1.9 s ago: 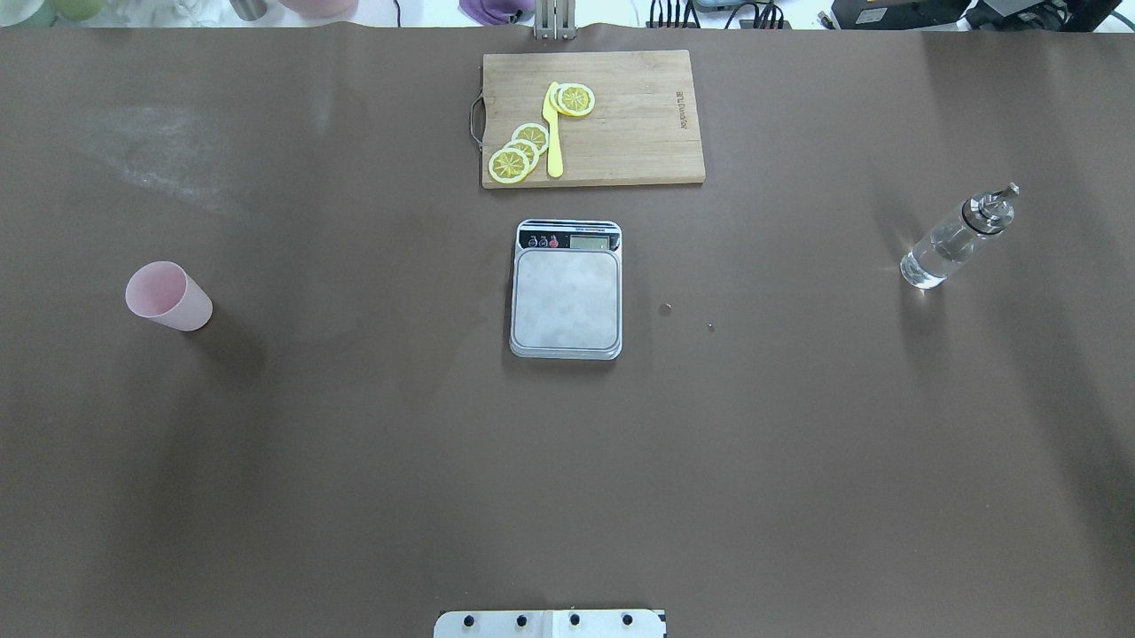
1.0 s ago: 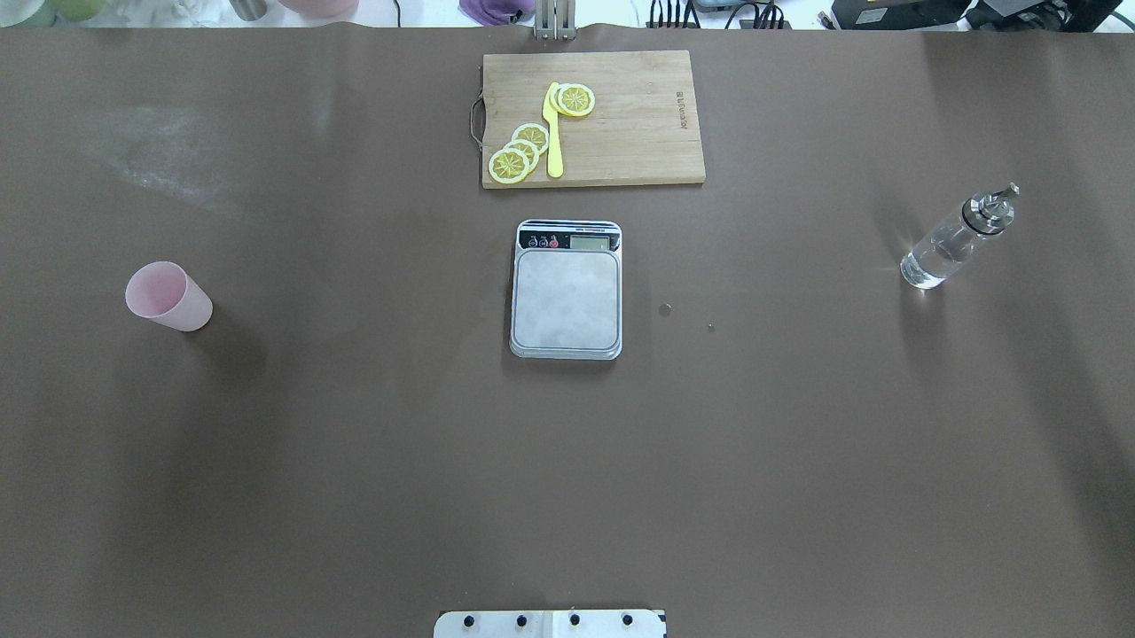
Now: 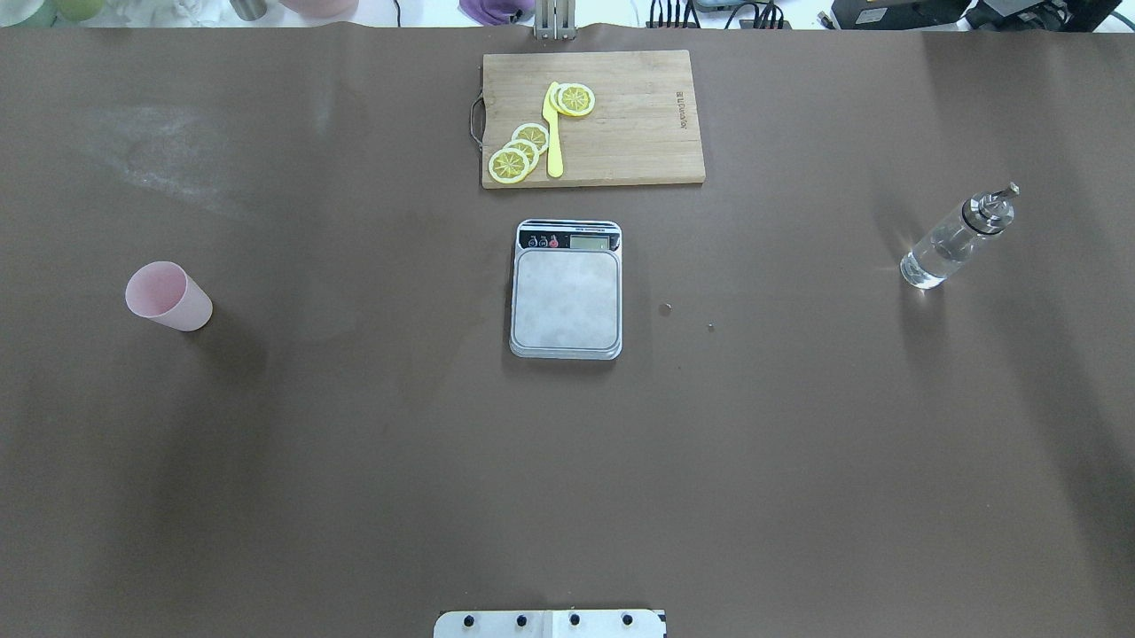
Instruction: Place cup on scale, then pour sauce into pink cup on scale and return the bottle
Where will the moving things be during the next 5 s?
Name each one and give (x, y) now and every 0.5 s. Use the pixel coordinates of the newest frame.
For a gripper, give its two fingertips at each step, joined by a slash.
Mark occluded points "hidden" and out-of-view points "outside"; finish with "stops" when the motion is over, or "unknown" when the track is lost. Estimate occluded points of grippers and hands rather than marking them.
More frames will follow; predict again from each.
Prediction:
pink cup: (168, 296) (168, 296) (168, 296) (168, 296) (168, 296) (168, 296) (168, 296) (168, 296) (170, 296) (181, 280) (214, 217)
robot's left gripper: outside outside outside outside outside/(34, 213) (34, 248)/(108, 242) (82, 273)/(152, 268) (100, 289)/(163, 286) (123, 298)/(169, 296) (144, 293)/(146, 293) (161, 232)/(163, 232)

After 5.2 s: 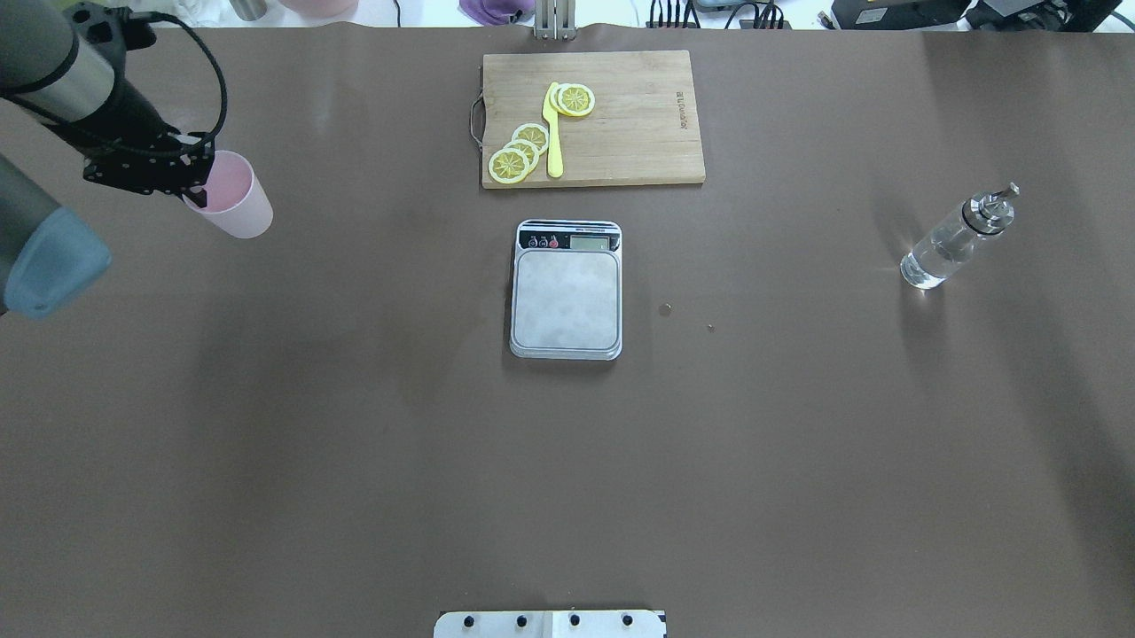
pink cup: (227, 193) (407, 204) (531, 232) (567, 259) (572, 271) stops
robot's left gripper: (205, 202)/(207, 202) (385, 218)/(388, 217) (499, 241)/(501, 240) (544, 269)/(546, 268) (543, 283)/(547, 281) (521, 281)/(570, 255) (459, 222)/(530, 186) (366, 195)/(441, 164) (342, 184)/(417, 153) (331, 184)/(406, 154) (328, 184)/(403, 154)
robot's right gripper: outside outside outside outside outside outside outside outside (1092, 231)/outside (1012, 259)/(1075, 251) (990, 269)/(1056, 258)

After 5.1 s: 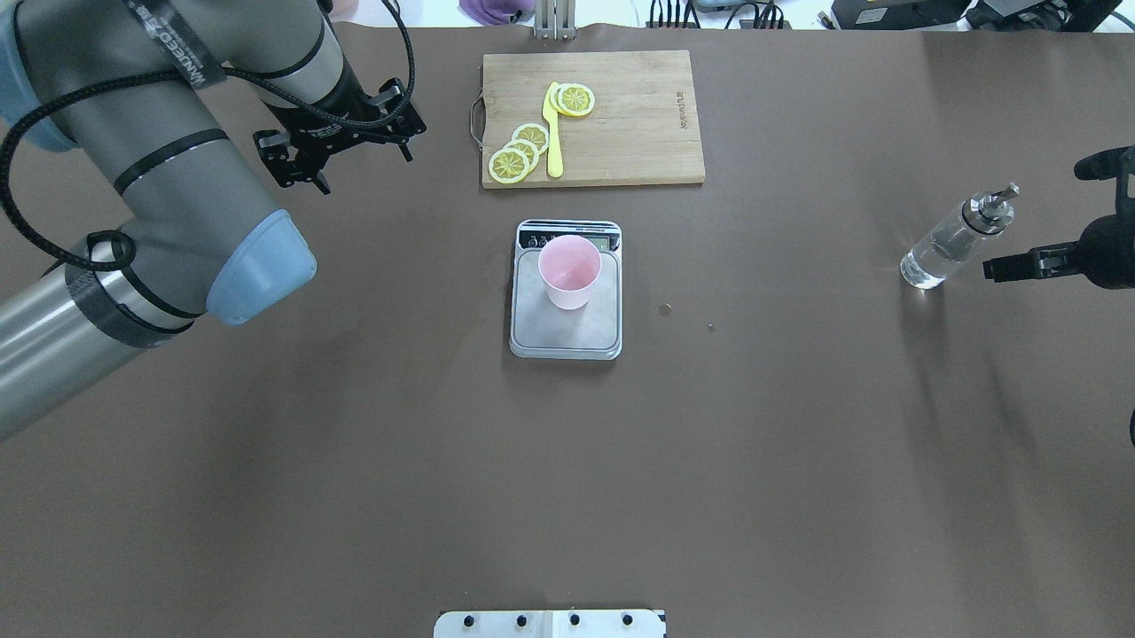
robot's right gripper: (987, 270)/(1053, 258) (963, 274)/(1025, 262) (955, 268)/(1018, 254) (946, 273)/(1009, 258) (928, 268)/(988, 252) (925, 260)/(986, 245) (925, 253)/(987, 238) (921, 251)/(982, 237) (916, 242)/(977, 228) (915, 240)/(971, 228) (919, 237)/(962, 227)

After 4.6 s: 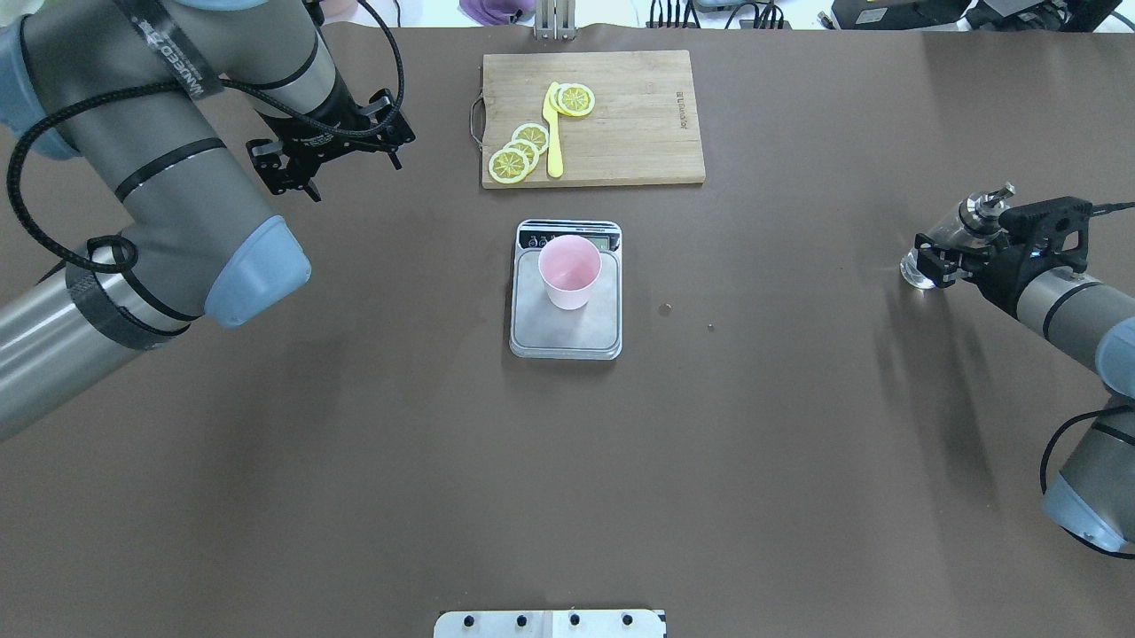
clear glass bottle with metal spout: (954, 239) (951, 236) (935, 218) (906, 195) (857, 196) (809, 197) (772, 217) (741, 228) (737, 221) (727, 218) (698, 224)
robot's left gripper: (319, 191)/(392, 163) (319, 192)/(392, 163) (316, 189)/(390, 161) (306, 184)/(380, 156) (272, 172)/(347, 145) (211, 172)/(287, 143) (169, 180)/(243, 150) (153, 176)/(228, 145) (147, 171)/(222, 140) (139, 176)/(214, 145) (126, 178)/(201, 148)
robot's right gripper: (918, 239)/(966, 228) (919, 235)/(961, 225) (904, 224)/(947, 213) (871, 186)/(915, 170) (850, 155)/(899, 132) (785, 194)/(833, 166) (759, 225)/(804, 194) (726, 230)/(766, 197) (719, 226)/(752, 190) (714, 227)/(739, 190) (688, 231)/(707, 194)

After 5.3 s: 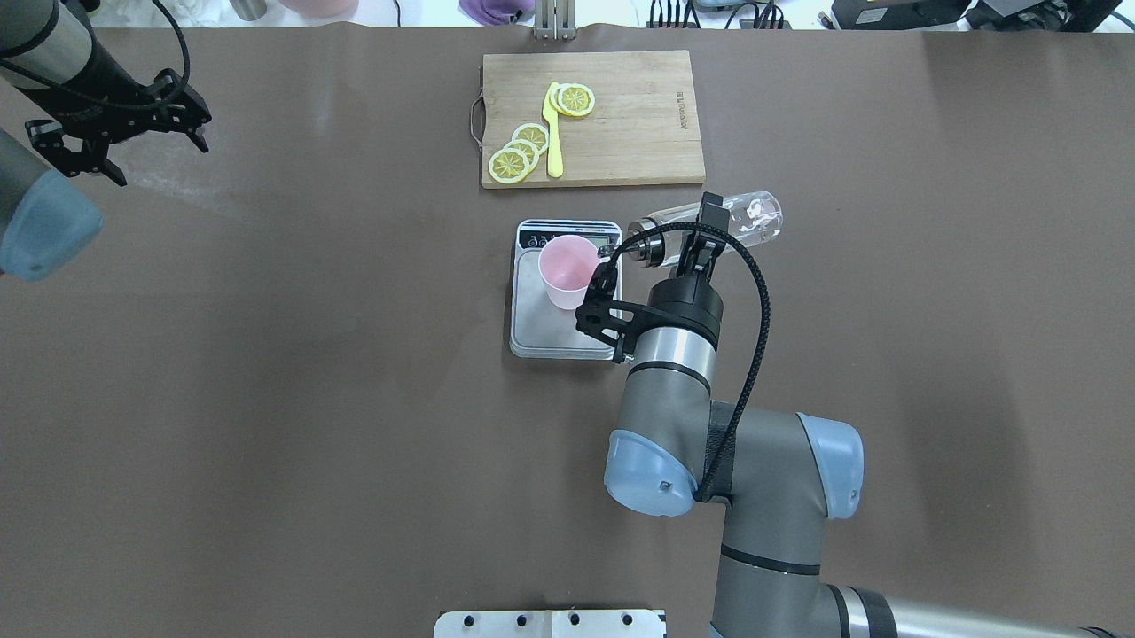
clear glass bottle with metal spout: (702, 229) (706, 235) (697, 231) (697, 219) (697, 206) (693, 203) (682, 215) (697, 214) (746, 198) (795, 182) (822, 179)
robot's left gripper: (124, 177)/(200, 147) (124, 178)/(200, 147) (120, 180)/(196, 151) (117, 182)/(193, 154) (116, 185)/(191, 157) (116, 185)/(191, 158) (115, 185)/(191, 157) (112, 182)/(188, 154) (108, 172)/(183, 143) (108, 162)/(185, 133) (112, 156)/(189, 127)
robot's right gripper: (693, 235)/(711, 199) (701, 242)/(714, 207) (692, 236)/(702, 202) (698, 224)/(707, 190) (700, 209)/(706, 176) (693, 203)/(698, 171) (680, 216)/(697, 185) (657, 227)/(688, 197) (697, 203)/(742, 177) (759, 179)/(816, 163) (832, 177)/(888, 169)

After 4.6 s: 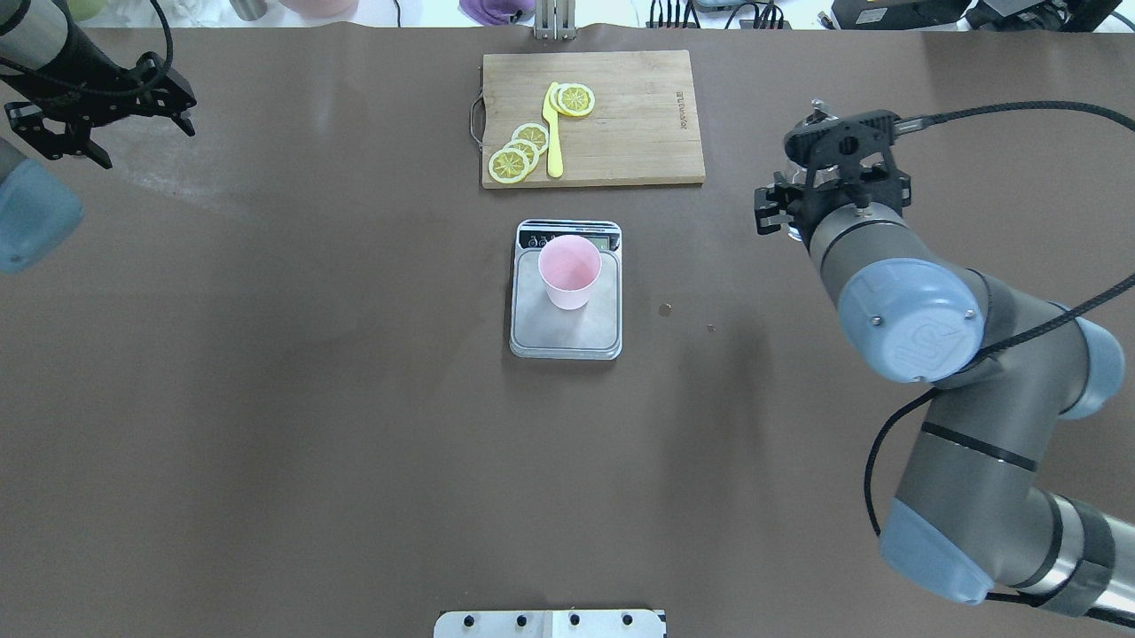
clear glass bottle with metal spout: (809, 177) (828, 180) (846, 182) (860, 185) (869, 193) (883, 201) stops
robot's right gripper: (782, 180)/(838, 167) (837, 174)/(891, 170) (840, 174)/(888, 176) (831, 179)/(877, 181) (841, 188)/(886, 189) (855, 196)/(901, 196) (857, 197)/(902, 197) (859, 201)/(904, 201) (854, 202)/(913, 201) (857, 207)/(922, 205) (882, 223)/(948, 220)

